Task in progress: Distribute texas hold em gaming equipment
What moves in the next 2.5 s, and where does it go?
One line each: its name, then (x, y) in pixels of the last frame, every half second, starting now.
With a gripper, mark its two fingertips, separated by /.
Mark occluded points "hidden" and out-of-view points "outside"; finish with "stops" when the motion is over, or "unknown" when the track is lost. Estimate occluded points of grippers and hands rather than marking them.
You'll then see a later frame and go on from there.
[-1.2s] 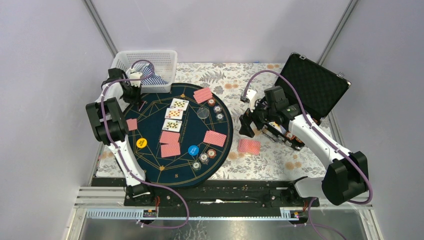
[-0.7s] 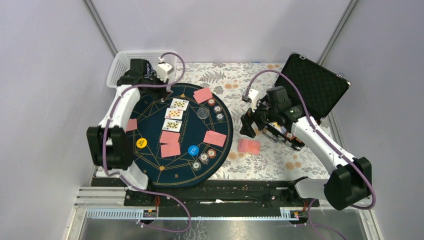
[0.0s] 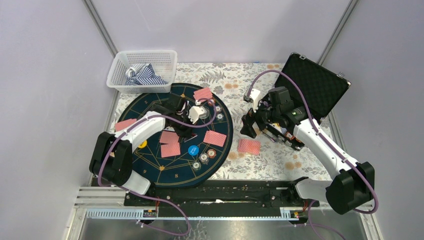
left gripper: (184, 137)/(192, 133) (184, 141)/(193, 136) (185, 144)/(195, 139) (179, 132)/(190, 128) (154, 112)/(163, 106) (130, 104)/(137, 97)
right gripper: (242, 133)/(254, 137) (242, 133)/(254, 137) (242, 133)/(254, 137) (244, 130)/(256, 134) (260, 116)/(270, 122) (278, 104)/(286, 111)

